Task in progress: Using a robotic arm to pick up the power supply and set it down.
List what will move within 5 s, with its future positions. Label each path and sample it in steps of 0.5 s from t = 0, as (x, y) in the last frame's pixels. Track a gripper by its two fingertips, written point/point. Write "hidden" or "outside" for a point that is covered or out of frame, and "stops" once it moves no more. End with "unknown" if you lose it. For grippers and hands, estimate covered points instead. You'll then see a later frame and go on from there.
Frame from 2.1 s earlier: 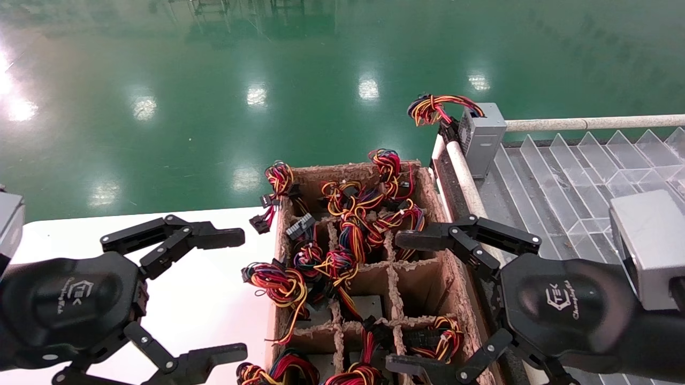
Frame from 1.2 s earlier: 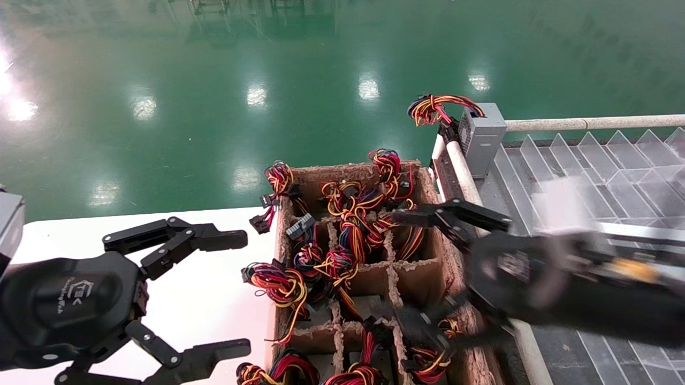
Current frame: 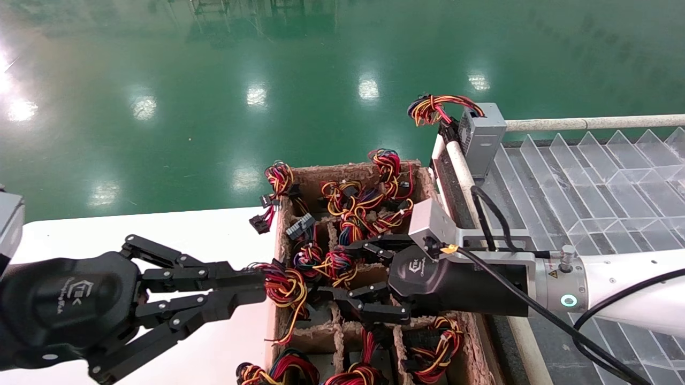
gray power supply with colored cables: (363, 306) (363, 306) (364, 296) (381, 244) (437, 175) (514, 105) (539, 95) (551, 101) (553, 112) (544, 125) (545, 126)
robot's right gripper: (337, 293)/(348, 259) (338, 285)/(343, 269) (345, 234)/(347, 227) (383, 117)/(383, 109) (474, 8)/(474, 0) outside outside outside (609, 0)/outside (598, 19)/(599, 13) (601, 24)/(602, 19)

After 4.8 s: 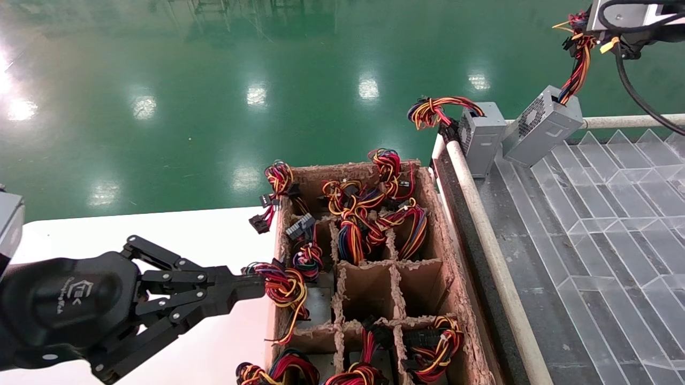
gray power supply with colored cables: (543, 127) (549, 125) (539, 124) (549, 115) (539, 126) (530, 132) (524, 135) stops
robot's right gripper: (599, 24)/(601, 19) (598, 23)/(599, 18) (581, 26)/(582, 22) (597, 22)/(598, 17) (577, 35)/(578, 30) (549, 54)/(549, 50) (531, 58)/(531, 54) (526, 57)/(527, 52) (522, 54)/(525, 41) (516, 53)/(526, 18) (487, 82)/(510, 34)

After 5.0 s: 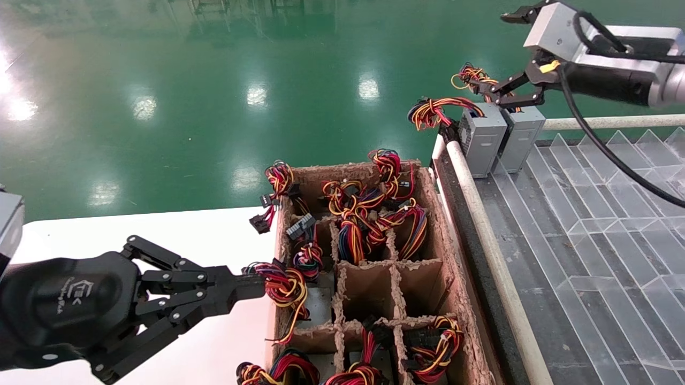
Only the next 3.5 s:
robot's left gripper: (247, 295)/(247, 290) (247, 296)/(247, 289) (245, 309)/(245, 277) (237, 332)/(236, 260) (229, 346)/(229, 251) stops
robot's right gripper: (487, 82)/(510, 34) (457, 123)/(484, 73) (428, 203)/(448, 144) (416, 357)/(419, 259) (417, 375)/(417, 272) (417, 362)/(418, 263) (417, 358)/(419, 261) unknown

